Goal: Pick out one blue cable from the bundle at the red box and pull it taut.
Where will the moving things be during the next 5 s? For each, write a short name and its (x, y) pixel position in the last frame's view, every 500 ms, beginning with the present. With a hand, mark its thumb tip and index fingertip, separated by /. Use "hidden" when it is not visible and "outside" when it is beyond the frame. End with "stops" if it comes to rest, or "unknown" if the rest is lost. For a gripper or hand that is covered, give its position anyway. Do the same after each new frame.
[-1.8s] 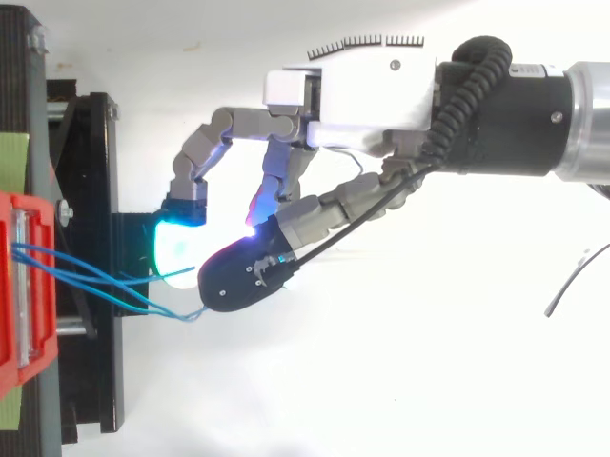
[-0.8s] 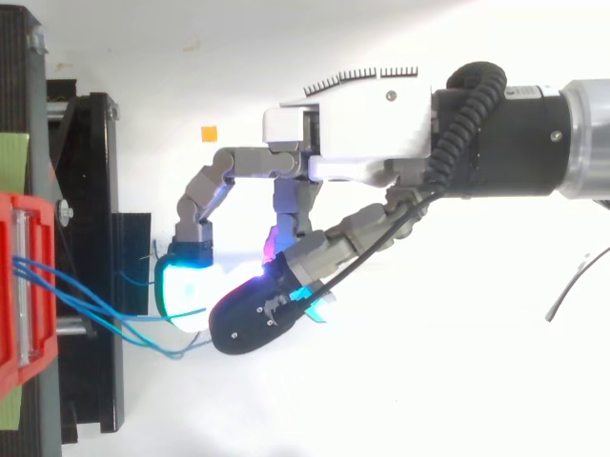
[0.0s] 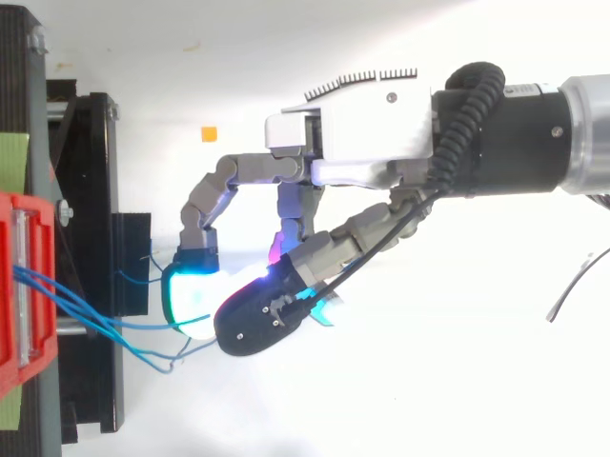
blue cable: (106, 319) (105, 312) (103, 308) (105, 308) (108, 307) (110, 308) (111, 308) (113, 309) (116, 312) (119, 319) (124, 312)
robot hand: (219, 338)/(200, 332) (206, 308)/(202, 328) (210, 313)/(202, 329) (216, 329)/(204, 332) (219, 335)/(205, 332) (221, 341)/(206, 334) (225, 347)/(209, 337) (229, 353)/(212, 340) (236, 360)/(217, 346) (246, 371)/(225, 358) (253, 356)/(231, 344)

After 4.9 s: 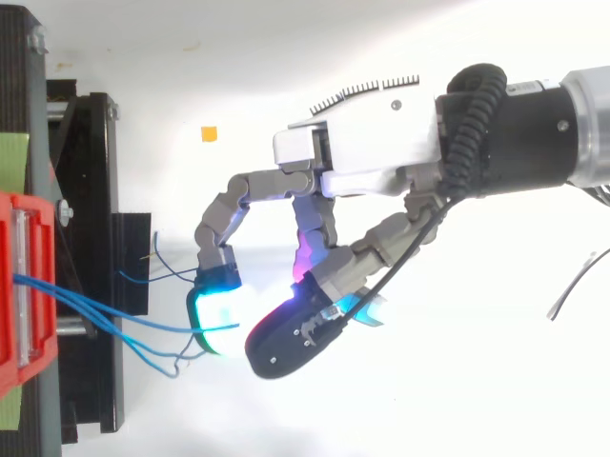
blue cable: (122, 315) (132, 299) (139, 289) (145, 284) (145, 278) (139, 276) stops
blue cable bundle: (137, 341) (145, 327) (154, 310) (156, 308) (156, 307) (152, 309) stops
robot hand: (250, 361)/(228, 348) (264, 337)/(242, 326) (276, 320)/(255, 311) (290, 316)/(263, 308) (290, 313)/(262, 304) (280, 315)/(251, 305) stops

